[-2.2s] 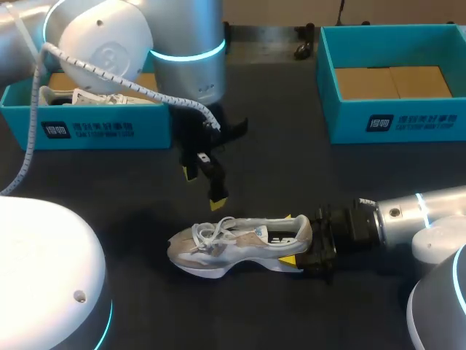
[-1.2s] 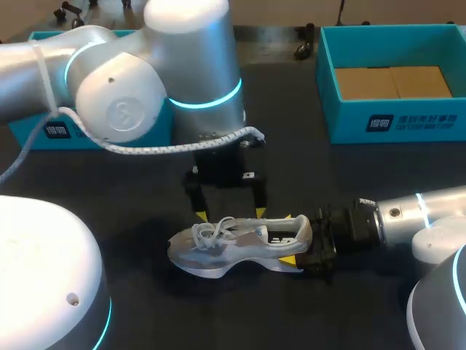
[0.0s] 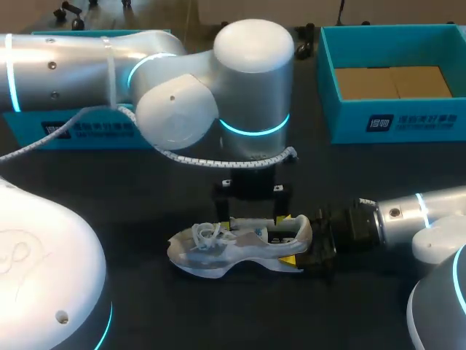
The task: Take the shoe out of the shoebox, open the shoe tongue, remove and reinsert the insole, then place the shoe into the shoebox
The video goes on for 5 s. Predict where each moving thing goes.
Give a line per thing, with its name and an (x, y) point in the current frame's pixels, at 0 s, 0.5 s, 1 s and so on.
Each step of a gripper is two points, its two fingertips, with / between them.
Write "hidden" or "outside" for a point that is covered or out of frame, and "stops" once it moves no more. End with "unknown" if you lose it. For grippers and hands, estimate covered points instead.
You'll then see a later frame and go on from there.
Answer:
robot's left gripper: (231, 225)/(273, 220) (240, 228)/(282, 227) (240, 227)/(280, 229) (238, 230)/(276, 237) (231, 232)/(267, 243) (228, 231)/(265, 241) (221, 231)/(257, 240) (227, 228)/(256, 232) (245, 229)/(252, 229) (241, 226)/(242, 226) (213, 226)/(214, 225)

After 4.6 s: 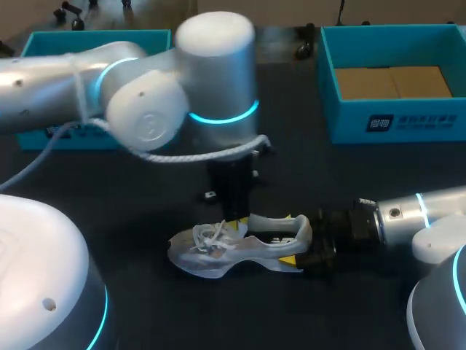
robot's left gripper: (236, 225)/(238, 225) (207, 229)/(209, 228) (194, 235)/(195, 234) (180, 243)/(189, 235) (178, 234)/(211, 212) (197, 205)/(212, 202) (216, 208)/(217, 208) (229, 206)/(229, 207) (245, 213)/(245, 213) (248, 210)/(248, 211) (256, 211)/(257, 211)

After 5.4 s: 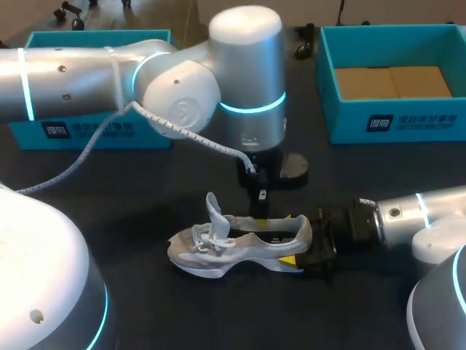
blue and black insole: (245, 245) (245, 245) (245, 245) (245, 245) (245, 245) (245, 245) (245, 245) (245, 244) (245, 242) (246, 239) (246, 236)
robot's left gripper: (263, 223)/(263, 223) (268, 226)/(268, 227) (269, 239)/(269, 239) (256, 245)/(256, 246) (257, 251)/(257, 252) (259, 250)/(258, 258) (258, 247)/(258, 252) (261, 243)/(261, 244) (259, 234)/(259, 235) (256, 227)/(256, 228) (248, 222)/(248, 223)

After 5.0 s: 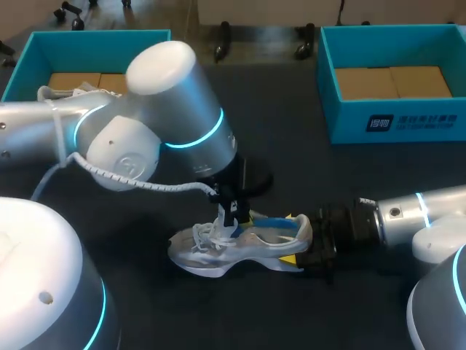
blue and black insole: (246, 236) (247, 233) (252, 229) (256, 230) stops
robot's left gripper: (248, 222)/(248, 223) (248, 221)/(248, 223) (259, 213)/(259, 215) (271, 215)/(273, 225) (268, 205)/(269, 220) (273, 204)/(273, 219) (290, 218)/(291, 229) (297, 229)/(297, 230) (296, 220)/(299, 231) (290, 221)/(296, 239) (285, 222)/(292, 238)

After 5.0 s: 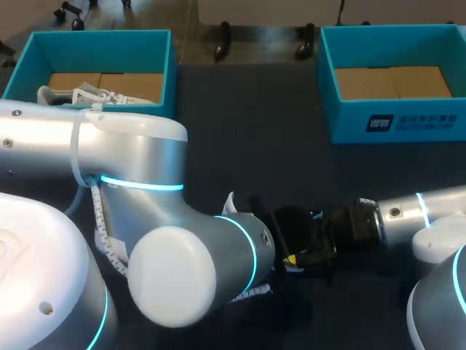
robot's left gripper: (285, 222)/(292, 238) (284, 219)/(291, 233) (288, 219)/(295, 233) (286, 216)/(295, 235) (285, 213)/(294, 232) (284, 210)/(293, 228) (284, 214)/(292, 231) (281, 216)/(286, 227) (283, 221)/(284, 223) (286, 216)/(288, 222) (284, 216)/(288, 227)

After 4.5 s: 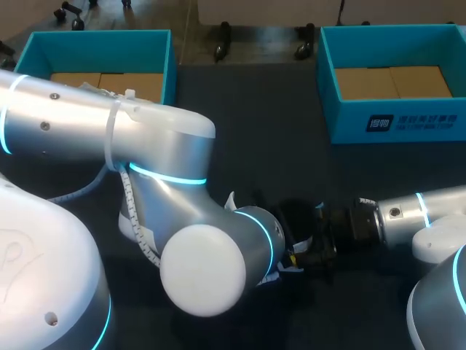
blue and black insole: (261, 229) (261, 229) (262, 230) (275, 223) (290, 211) (316, 187) (337, 158) (341, 135) (345, 121) (325, 99) (296, 91)
robot's left gripper: (286, 216)/(288, 222) (284, 216)/(288, 227) (282, 214)/(286, 225) (290, 217)/(291, 219) (311, 198)/(312, 200) (342, 171)/(342, 173) (371, 131)/(371, 133) (358, 123)/(358, 125) (365, 101)/(365, 102) (338, 81)/(337, 83) (307, 61)/(307, 63)

